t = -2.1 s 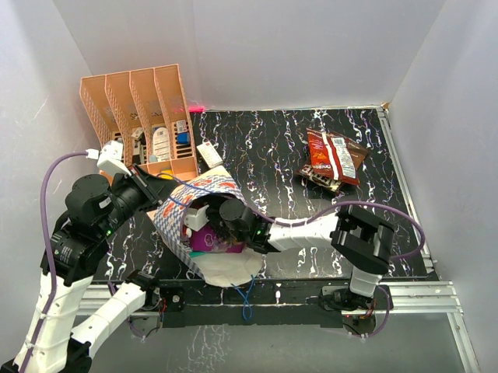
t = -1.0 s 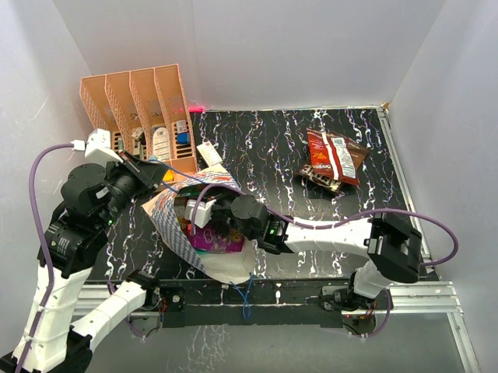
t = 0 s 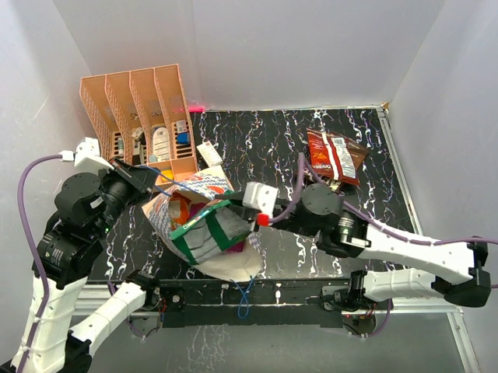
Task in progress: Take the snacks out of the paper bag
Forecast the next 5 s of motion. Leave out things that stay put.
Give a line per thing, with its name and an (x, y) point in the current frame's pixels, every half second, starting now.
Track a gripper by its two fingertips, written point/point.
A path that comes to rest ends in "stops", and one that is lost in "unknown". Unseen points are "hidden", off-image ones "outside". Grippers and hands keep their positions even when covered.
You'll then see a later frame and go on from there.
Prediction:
blue checkered paper bag: (202, 225) (202, 225) (202, 225) (202, 225) (202, 225) (202, 226) (202, 227) (203, 229) (206, 232) stops
green crisp bag: (211, 232) (232, 197) (282, 136) (320, 128) (333, 140) (329, 150) (325, 159) (325, 167) (330, 171) stops
purple candy bag: (216, 228) (215, 229) (214, 229) (214, 229) (214, 229) (213, 230) (212, 232) (211, 235) (214, 236) stops
orange candy bag: (181, 214) (182, 214) (181, 214) (180, 214) (179, 214) (178, 214) (176, 214) (177, 217) (180, 224) (183, 228) (183, 228)
teal Fox's candy bag: hidden (201, 242) (201, 242) (201, 242) (201, 242) (200, 242) (199, 242) (195, 244) (189, 244) stops
robot's left gripper: (156, 168)/(156, 168) (153, 170)/(154, 170) (152, 171)/(153, 171) (150, 172)/(150, 171) (150, 173)/(151, 173) (147, 176)/(148, 176) (146, 178)/(146, 177) (151, 179)/(151, 178) (175, 184)/(175, 184) (187, 192)/(187, 192) (185, 193)/(186, 193)
robot's right gripper: (213, 199)/(214, 196) (243, 164)/(245, 162) (306, 104)/(308, 103) (344, 113)/(345, 112) (348, 131)/(349, 131) (341, 154)/(342, 154) (329, 172)/(332, 171) (315, 179)/(331, 177) (248, 201)/(257, 188) (239, 273)/(235, 245) (212, 273)/(215, 248)

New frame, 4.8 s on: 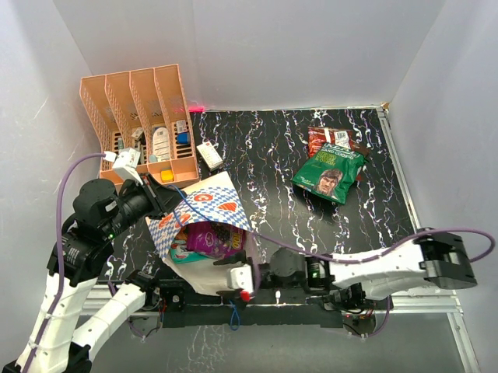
purple candy bag: (216, 239) (216, 239) (215, 238) (214, 236) (215, 236) (218, 243) (228, 251) (242, 247) (256, 215) (296, 169) (365, 179)
robot's left gripper: (185, 193)/(186, 193) (186, 193)/(186, 193) (186, 194)/(186, 194) (186, 194)/(187, 194) (185, 194)/(186, 194) (181, 193)/(181, 193) (178, 191)/(179, 191) (176, 190)/(177, 190) (174, 191)/(175, 190) (174, 191)/(175, 191) (171, 193)/(172, 193)
robot's right gripper: (215, 291)/(213, 264) (208, 260)/(217, 235) (193, 249)/(207, 224) (196, 240)/(204, 227) (198, 241)/(202, 233) (204, 247)/(206, 240) (214, 259)/(215, 253) (225, 244)/(226, 239) (247, 211)/(249, 205) (295, 143)/(299, 141) (380, 164)/(383, 166)

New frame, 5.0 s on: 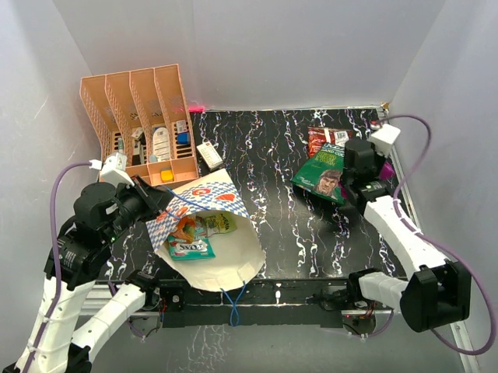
purple candy bag: (366, 177) (362, 209) (361, 210) stops
orange candy bag: (184, 228) (184, 230) (184, 230) (184, 230) (184, 230) (185, 230) (187, 229) hidden hidden hidden (199, 230)
robot's left gripper: (171, 193)/(172, 193) (184, 191)/(185, 191) (188, 191)/(189, 191) (186, 191)/(187, 191) (185, 191)/(186, 191) (185, 192)/(186, 192) (187, 193)/(187, 193) (187, 194)/(188, 193) (187, 196)/(187, 195) (185, 196)/(185, 196) (183, 195)/(183, 195)
robot's right gripper: (374, 158)/(377, 159) (379, 190)/(383, 193) (360, 164)/(385, 181) (303, 150)/(322, 147) (230, 231)/(234, 205) (204, 261)/(213, 239) (176, 237)/(194, 227) (166, 224)/(193, 217) (177, 221)/(185, 219) (192, 221)/(194, 221) (203, 225)/(205, 224)

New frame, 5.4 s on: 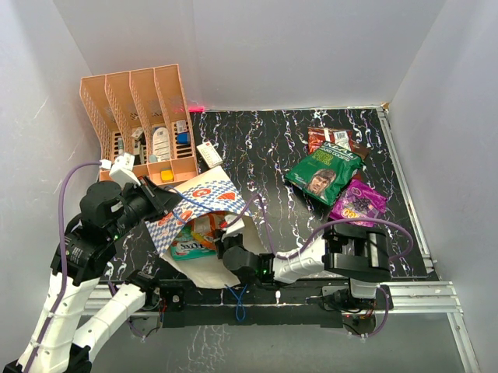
orange candy bag: (207, 232) (207, 232) (207, 235) (205, 234) (206, 236) (221, 233) (263, 182) (336, 153) (376, 175) (369, 188) (368, 191)
robot's right gripper: (213, 231)/(215, 230) (201, 242)/(223, 227) (199, 257)/(208, 231) (202, 242)/(207, 230) (200, 234)/(201, 232) (210, 242)/(211, 239) (265, 159)/(267, 158) (342, 137)/(344, 137) (381, 171)/(382, 171) (347, 181)/(351, 182) (329, 166)/(349, 171)

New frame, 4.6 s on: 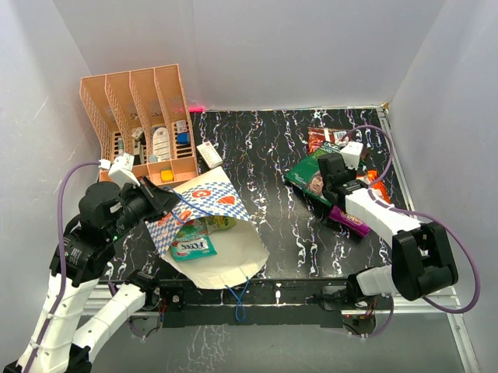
robot's left gripper: (180, 195)/(180, 195) (180, 195)/(181, 195) (187, 202)/(188, 201) (194, 216)/(195, 216) (194, 214)/(194, 214) (192, 210)/(192, 210) (195, 209)/(195, 209) stops
robot's right gripper: (344, 182)/(349, 183) (326, 163)/(347, 168) (267, 171)/(283, 166) (247, 218)/(254, 199) (235, 265)/(236, 246) (208, 268)/(210, 255) (197, 265)/(201, 248) (204, 261)/(212, 239) (223, 297)/(225, 268) (191, 278)/(197, 250) (184, 270)/(189, 246)

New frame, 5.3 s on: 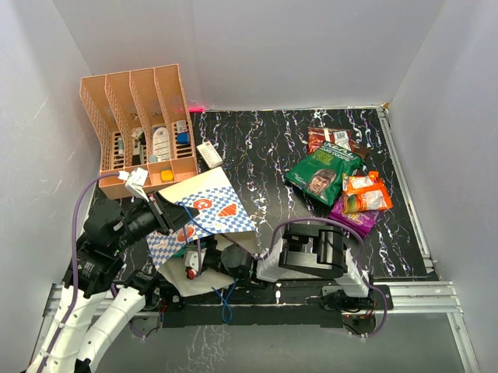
teal Fox's candy bag: (187, 240) (187, 240) (187, 240) (196, 254) (210, 265) (251, 218) (293, 135) (292, 147) (290, 159) (288, 166) (287, 169)
robot's left gripper: (198, 210)/(198, 210) (199, 211)/(199, 211) (196, 211)/(196, 211) (191, 210)/(191, 210) (188, 209)/(189, 209) stops
robot's right gripper: (181, 255)/(186, 235) (179, 259)/(182, 238) (182, 237)/(184, 233) (194, 249)/(195, 247) (226, 267)/(226, 264) (261, 219)/(262, 216) (293, 137)/(295, 136) (295, 141)/(297, 141) (310, 155)/(312, 156) (323, 142)/(342, 154) (271, 169)/(286, 169)

